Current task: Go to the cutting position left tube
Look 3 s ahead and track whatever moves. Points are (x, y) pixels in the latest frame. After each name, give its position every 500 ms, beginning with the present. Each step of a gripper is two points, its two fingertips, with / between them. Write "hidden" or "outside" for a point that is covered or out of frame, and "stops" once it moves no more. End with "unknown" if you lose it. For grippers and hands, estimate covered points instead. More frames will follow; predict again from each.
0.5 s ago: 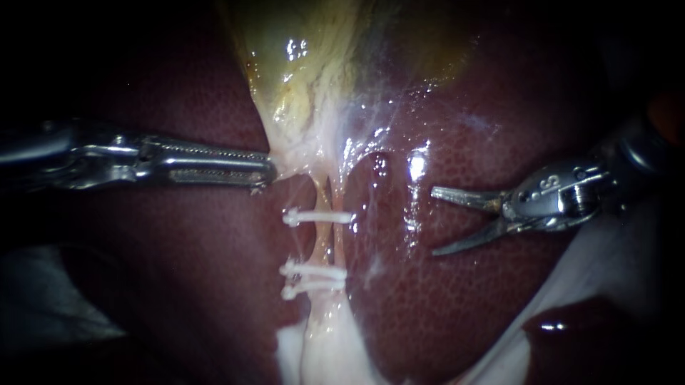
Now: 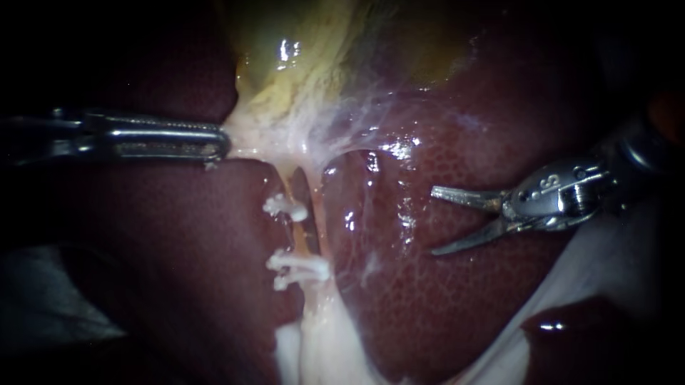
single white surgical clip: (285, 207) (284, 207) (284, 206) (284, 206) (282, 207) (276, 210) (270, 219)
pair of white surgical clips: (296, 268) (295, 268) (294, 267) (293, 267) (291, 268) (285, 272) (276, 280)
right gripper: (431, 191)/(430, 253) (368, 210)/(364, 269) (315, 225)/(309, 281) (304, 222)/(300, 275) (292, 227)/(287, 278) (243, 226)/(239, 275) (213, 232)/(210, 280)

